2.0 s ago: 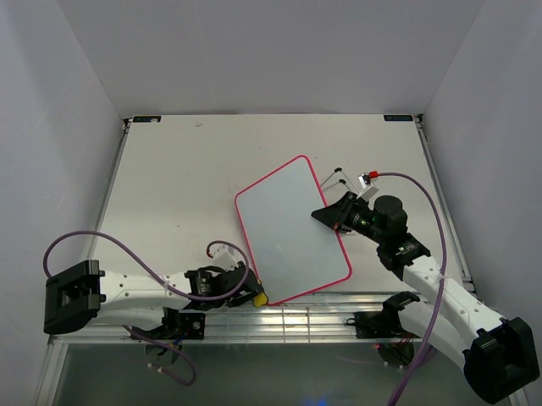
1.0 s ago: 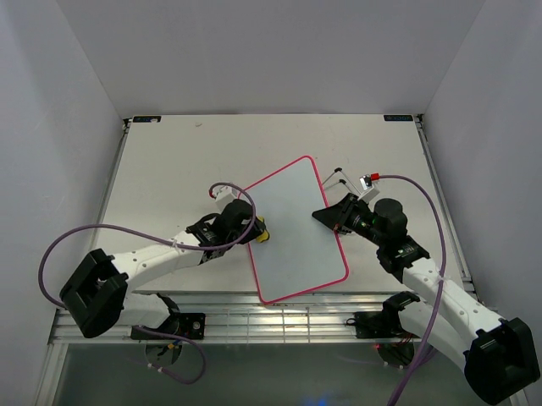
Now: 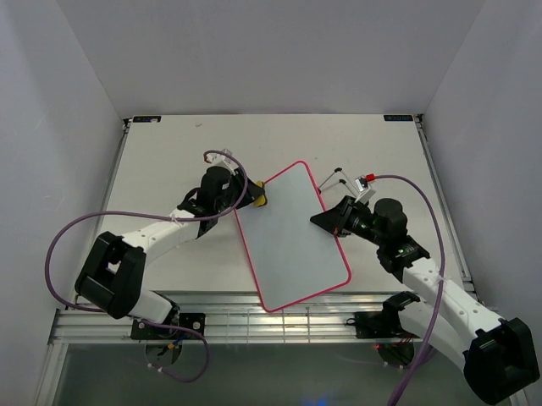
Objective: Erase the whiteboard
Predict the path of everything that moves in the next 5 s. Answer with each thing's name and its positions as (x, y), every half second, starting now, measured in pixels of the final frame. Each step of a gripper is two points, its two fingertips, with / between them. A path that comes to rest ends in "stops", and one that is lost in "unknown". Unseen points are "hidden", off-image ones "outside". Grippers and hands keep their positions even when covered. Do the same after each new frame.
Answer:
pink-framed whiteboard: (289, 238) (287, 241) (289, 240) (286, 237) (285, 240) (287, 241) (289, 239) (291, 232) (294, 230) (292, 217) (300, 184)
yellow bone-shaped eraser: (259, 194) (256, 202) (233, 223) (240, 206) (257, 199) (251, 209) (261, 225) (286, 261) (283, 272) (251, 268) (233, 262)
robot's left gripper: (257, 193)/(264, 190) (254, 199)/(261, 196) (227, 225)/(234, 221) (234, 209)/(241, 205) (254, 198)/(261, 194) (234, 207)/(241, 203) (261, 224)/(268, 221) (283, 262)/(290, 261) (285, 271)/(293, 270) (240, 271)/(248, 267) (224, 260)/(232, 256)
robot's right gripper: (311, 217)/(311, 217) (308, 218)/(309, 218) (311, 218)/(311, 218) (308, 215)/(309, 215) (307, 217)/(307, 217) (308, 217)/(308, 217) (309, 217)/(310, 217) (312, 212)/(313, 212) (318, 211)/(319, 211) (319, 206)/(319, 206) (318, 164)/(319, 164)

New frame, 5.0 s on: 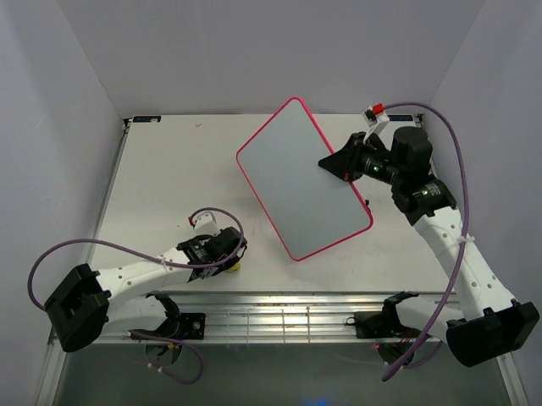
pink-framed whiteboard: (301, 182) (360, 170) (360, 175) (357, 179) (354, 183) (354, 186) (357, 188) stops
yellow bone-shaped eraser: (233, 261) (248, 250) stops
robot's left gripper: (224, 259)/(233, 255) (224, 255)/(249, 245) (221, 233)/(250, 227) (203, 231)/(232, 231) (201, 230)/(231, 230) (201, 230)/(231, 230) (200, 229)/(230, 229) (193, 226)/(223, 223) (191, 226)/(221, 222) (172, 221)/(202, 212) (157, 221)/(187, 210)
robot's right gripper: (321, 160)/(321, 160) (372, 144)/(373, 144) (369, 149)/(370, 149) (367, 152)/(367, 152) (364, 154)/(368, 153) (363, 156)/(375, 154) (367, 158)/(389, 156) (371, 158)/(396, 158) (376, 156)/(402, 156) (387, 165)/(419, 164) (373, 210)/(404, 206)

